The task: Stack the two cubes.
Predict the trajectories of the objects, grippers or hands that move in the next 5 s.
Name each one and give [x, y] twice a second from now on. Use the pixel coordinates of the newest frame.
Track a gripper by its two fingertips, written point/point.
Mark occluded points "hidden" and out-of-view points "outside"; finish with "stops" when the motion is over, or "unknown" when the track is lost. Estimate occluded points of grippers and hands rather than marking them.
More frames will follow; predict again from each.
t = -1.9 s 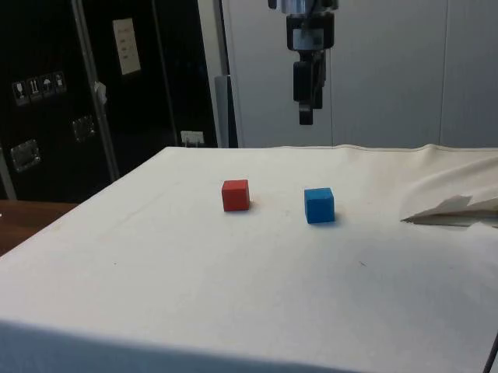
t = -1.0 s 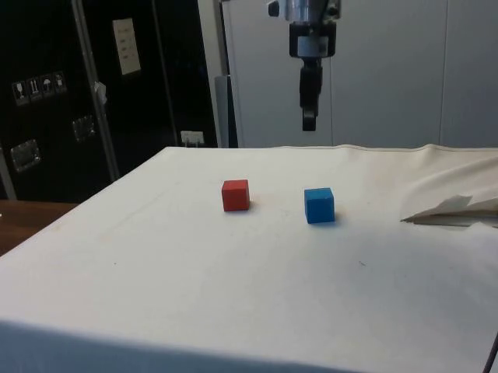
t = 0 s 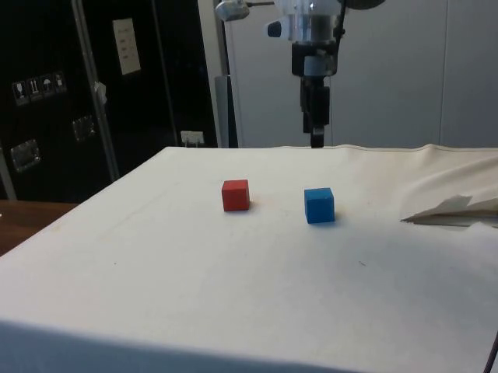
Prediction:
black robot gripper: [317, 147]/[309, 132] [319, 154]/[311, 139] [321, 163]/[312, 148] [321, 176]/[312, 160] [323, 190]/[313, 172] [324, 203]/[313, 183] [324, 209]/[313, 190] [327, 216]/[315, 197] [325, 218]/[315, 198] stops

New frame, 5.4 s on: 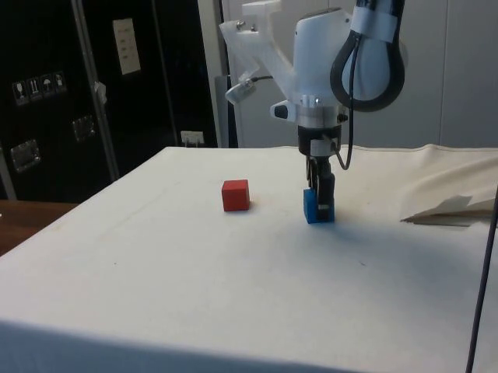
blue cube: [319, 205] [311, 192] [303, 178] [295, 165] [287, 152] [272, 147] [250, 150] [239, 158] [232, 167] [232, 169] [233, 171]
black robot gripper: [323, 218]/[317, 205] [315, 205]/[309, 192] [307, 191]/[301, 179] [298, 176]/[293, 165] [289, 162]/[286, 152] [274, 157]/[272, 148] [251, 161]/[249, 151] [240, 170]/[239, 159] [233, 179]/[232, 168] [232, 177]/[232, 164] [231, 175]/[232, 160]

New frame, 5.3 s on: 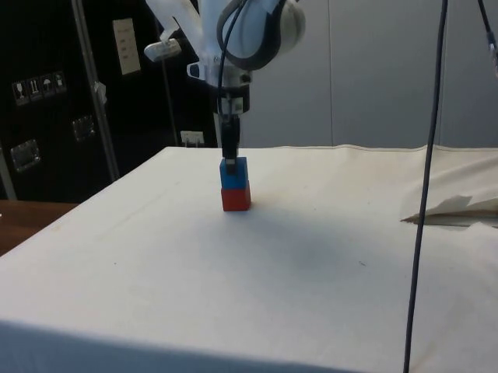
black robot gripper: [230, 173]/[233, 158] [229, 159]/[234, 144] [225, 149]/[235, 134] [221, 143]/[236, 128] [226, 144]/[244, 128] [232, 146]/[251, 129] [243, 144]/[263, 130] [251, 141]/[269, 127] [262, 138]/[277, 124] [275, 139]/[286, 124] [276, 142]/[285, 125]

